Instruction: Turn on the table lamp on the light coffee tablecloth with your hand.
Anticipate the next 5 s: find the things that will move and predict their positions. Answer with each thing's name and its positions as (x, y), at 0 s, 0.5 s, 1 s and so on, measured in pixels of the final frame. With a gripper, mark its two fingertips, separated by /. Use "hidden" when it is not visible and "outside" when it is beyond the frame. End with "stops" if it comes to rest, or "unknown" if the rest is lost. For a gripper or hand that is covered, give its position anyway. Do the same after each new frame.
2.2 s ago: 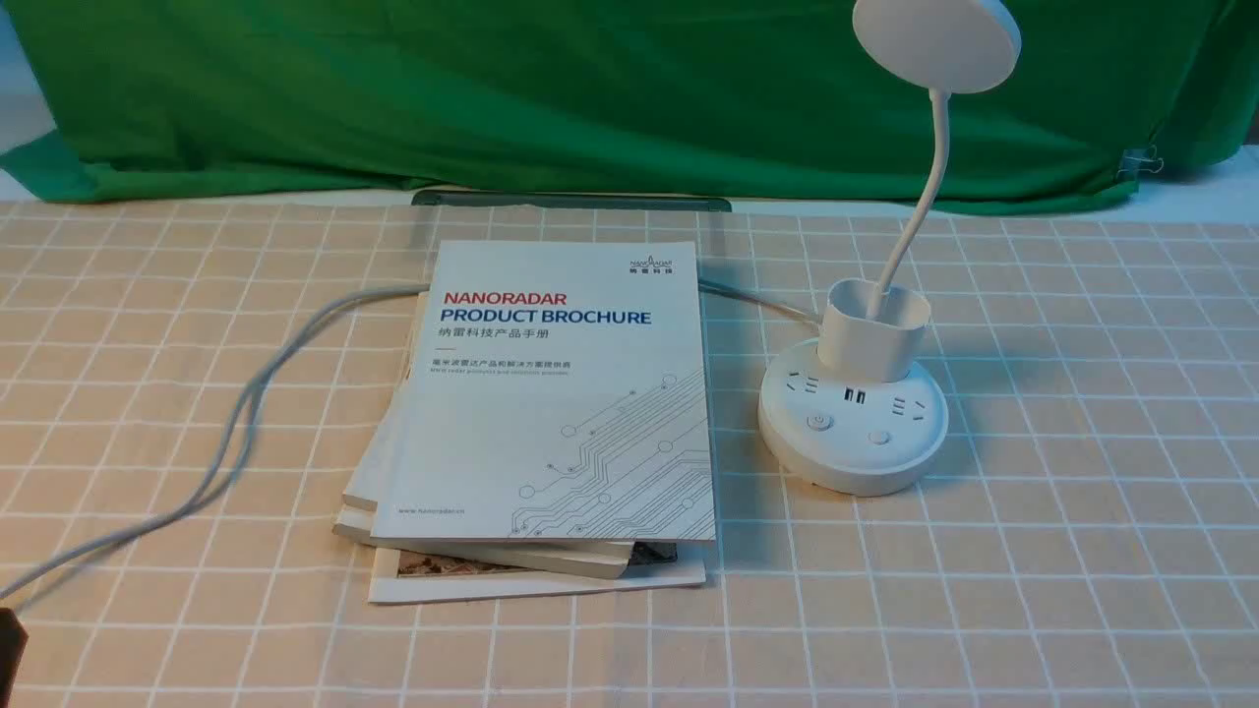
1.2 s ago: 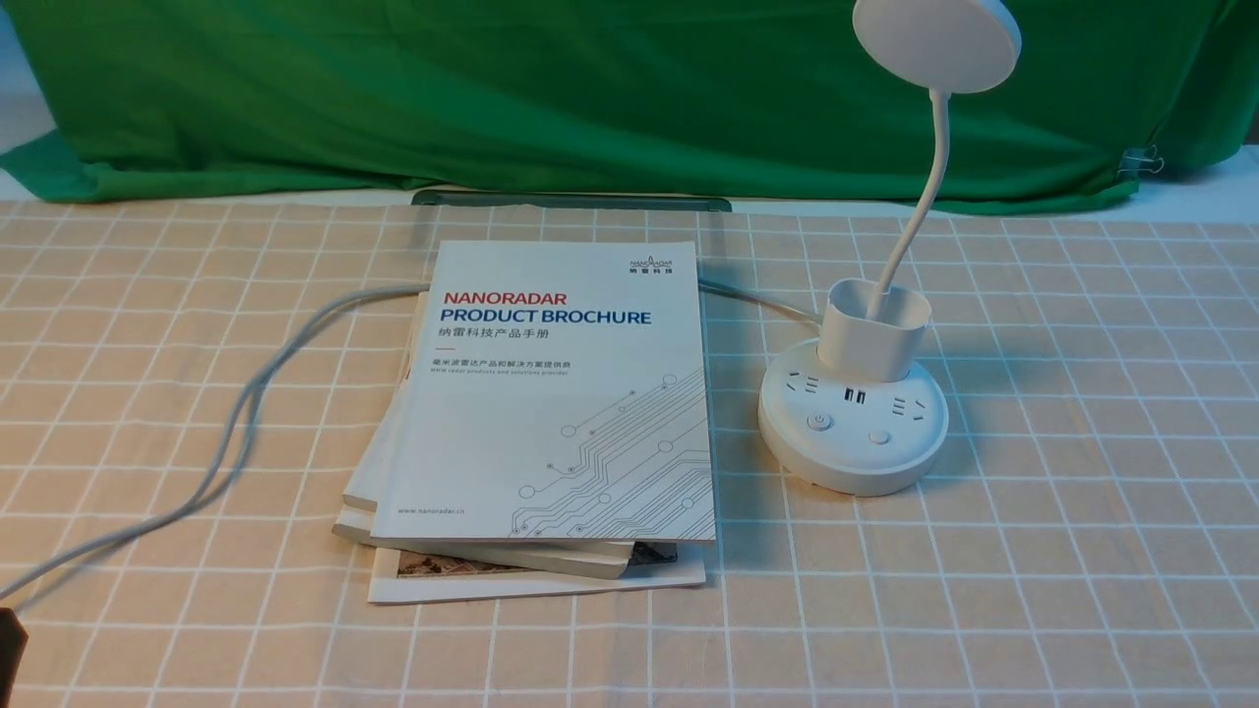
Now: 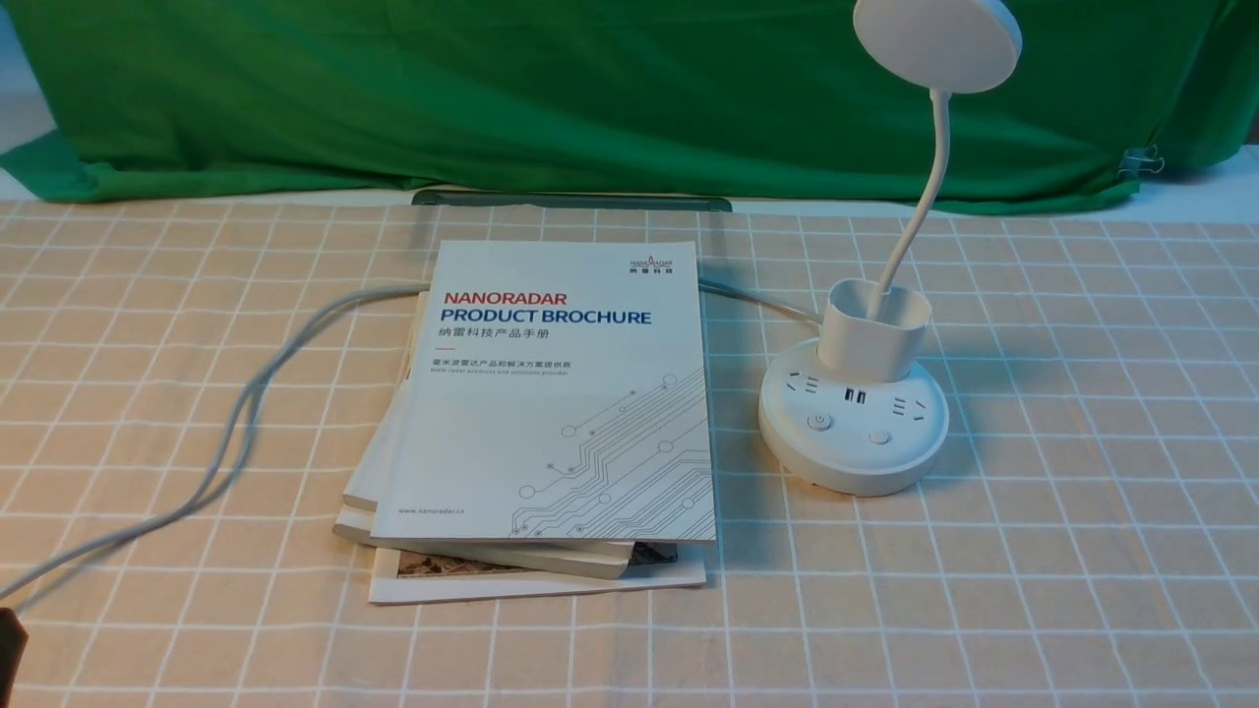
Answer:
robot's right gripper: outside outside outside (943, 393)/(946, 390) (884, 415)/(887, 412) (882, 431)/(885, 429) (878, 422)/(881, 420) (874, 412)/(877, 410) (871, 412)/(874, 410) (886, 394)/(890, 391) (889, 421)/(892, 418)

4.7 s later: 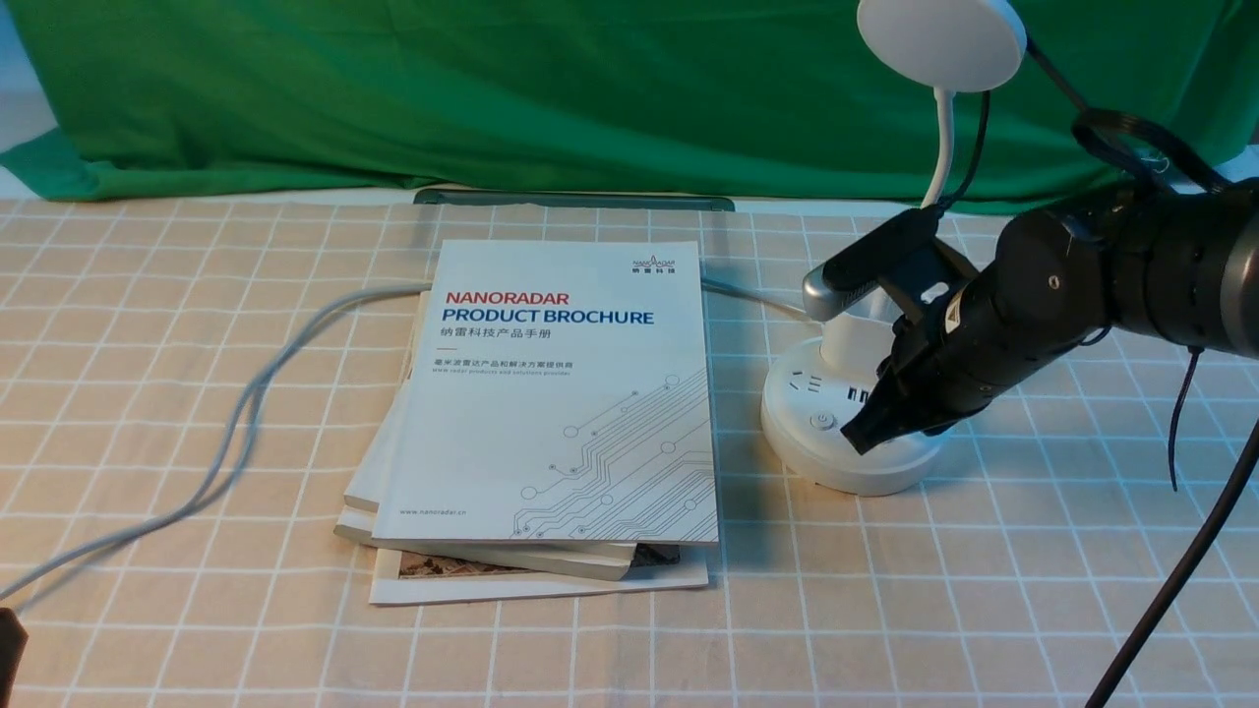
robot's right gripper: (890, 407)/(893, 404) (884, 412)/(887, 409) (883, 417)/(886, 415) (874, 417)/(878, 414) (978, 335)/(982, 332) outside outside outside outside outside outside

